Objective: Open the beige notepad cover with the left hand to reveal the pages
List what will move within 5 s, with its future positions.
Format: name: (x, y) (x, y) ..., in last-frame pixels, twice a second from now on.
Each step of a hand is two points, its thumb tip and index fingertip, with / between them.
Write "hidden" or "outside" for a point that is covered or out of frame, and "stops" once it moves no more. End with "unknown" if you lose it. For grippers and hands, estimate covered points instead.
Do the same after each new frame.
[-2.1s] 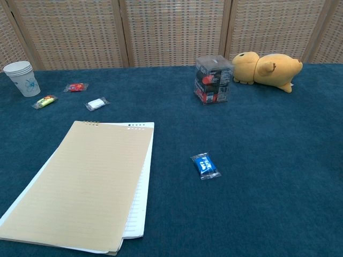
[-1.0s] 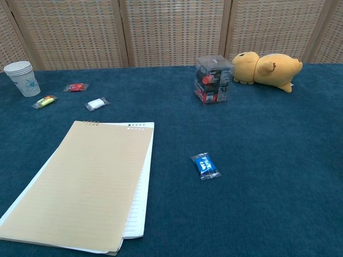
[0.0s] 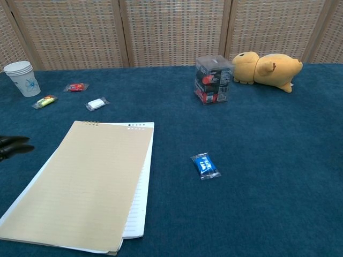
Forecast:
beige notepad: (88, 185) (88, 185) (88, 185) (88, 185) (90, 183) (94, 178) (98, 171) (101, 165) (103, 161) (103, 161) (104, 158)
left robot hand: (0, 225)/(34, 148) (13, 240)/(63, 166) (31, 240)/(79, 174) (36, 246)/(85, 182) (44, 245)/(91, 185) (53, 234)/(96, 184) (57, 221)/(97, 179) (58, 204)/(96, 168) (60, 190)/(94, 159) (63, 190)/(94, 149) (66, 169)/(91, 143)

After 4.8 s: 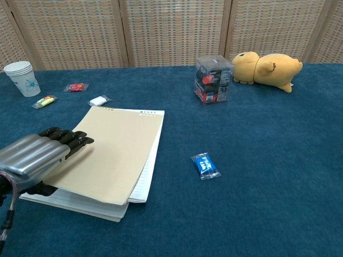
beige notepad: (102, 160) (107, 156) (99, 160) (83, 174) (69, 194) (58, 209) (53, 208) (56, 185) (61, 169) (73, 161) (82, 155)
left robot hand: (62, 179)/(94, 141) (73, 155)/(86, 147) (59, 155)/(75, 144) (32, 169)/(53, 155) (14, 198)/(38, 182) (0, 222)/(22, 203) (0, 213)/(12, 194) (19, 146)/(41, 129) (43, 100)/(59, 92) (71, 76)/(82, 70) (97, 62)/(105, 56)

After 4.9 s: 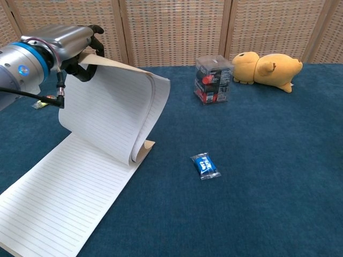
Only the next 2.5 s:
beige notepad: (81, 156) (88, 151) (89, 150) (89, 154) (90, 158) (90, 161)
left robot hand: (94, 64)/(102, 58) (110, 54)/(116, 47) (114, 64)/(115, 52) outside outside outside

